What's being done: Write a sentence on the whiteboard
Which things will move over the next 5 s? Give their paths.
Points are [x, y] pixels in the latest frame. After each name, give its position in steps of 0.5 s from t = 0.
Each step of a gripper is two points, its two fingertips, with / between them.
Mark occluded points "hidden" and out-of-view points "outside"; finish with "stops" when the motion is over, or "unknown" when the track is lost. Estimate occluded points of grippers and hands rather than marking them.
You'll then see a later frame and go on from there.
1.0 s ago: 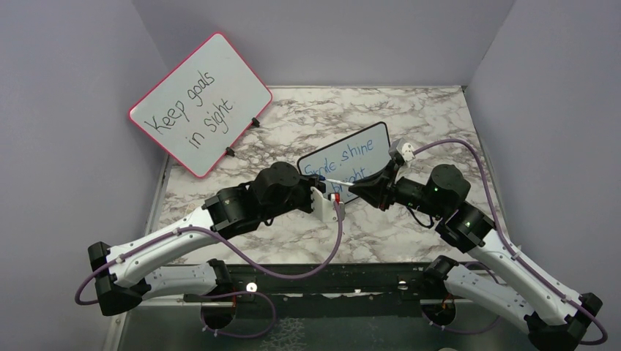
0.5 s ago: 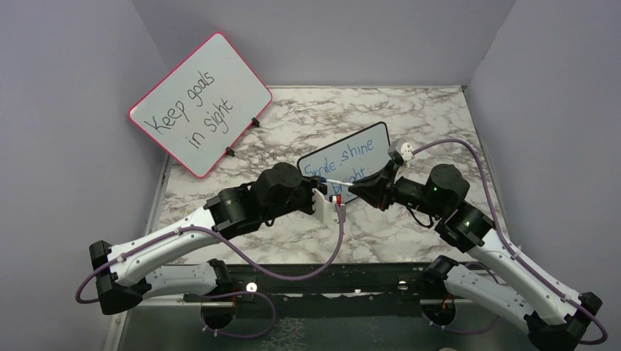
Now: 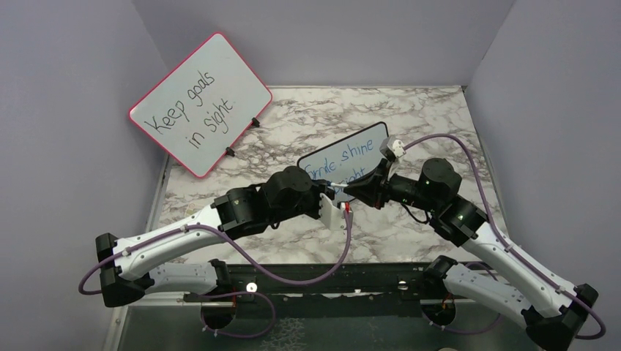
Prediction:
white marker with blue cap: [340, 185] [342, 183] [344, 181] [344, 181] [342, 183] [341, 184] [347, 174] [397, 158] hidden hidden hidden
robot's left gripper: [326, 185]/[326, 186] [326, 184]/[326, 186] [321, 179]/[321, 191] [320, 171]/[320, 182] [328, 178]/[328, 179] [322, 181]/[322, 182] [321, 177]/[321, 181] [268, 127]/[290, 147] [212, 138]/[246, 139] [204, 150]/[237, 147] [198, 155]/[231, 149]
robot's right gripper: [344, 187]/[345, 185] [345, 186]/[347, 184] [348, 184]/[349, 182] [348, 184]/[349, 182] [347, 186]/[348, 184] [339, 186]/[341, 184] [343, 182]/[344, 180] [394, 153]/[397, 153] [441, 170]/[444, 172] [442, 184]/[444, 186] [439, 179]/[449, 196]

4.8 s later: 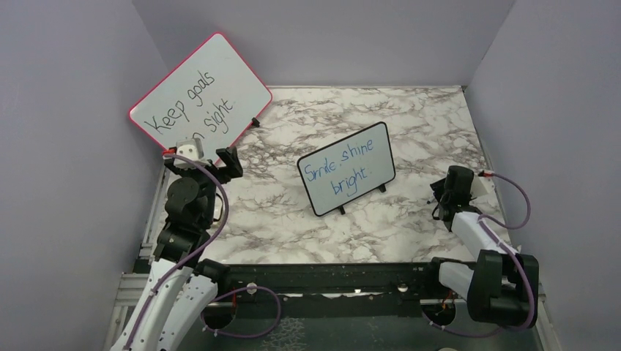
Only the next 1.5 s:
robot's left gripper: [200, 152]/[233, 146] [194, 158]/[226, 151] [170, 169]/[201, 160] [180, 170]/[211, 161]
robot's right gripper: [439, 183]/[446, 195] [455, 154]/[470, 178] [473, 151]/[500, 171] [470, 161]/[499, 179]

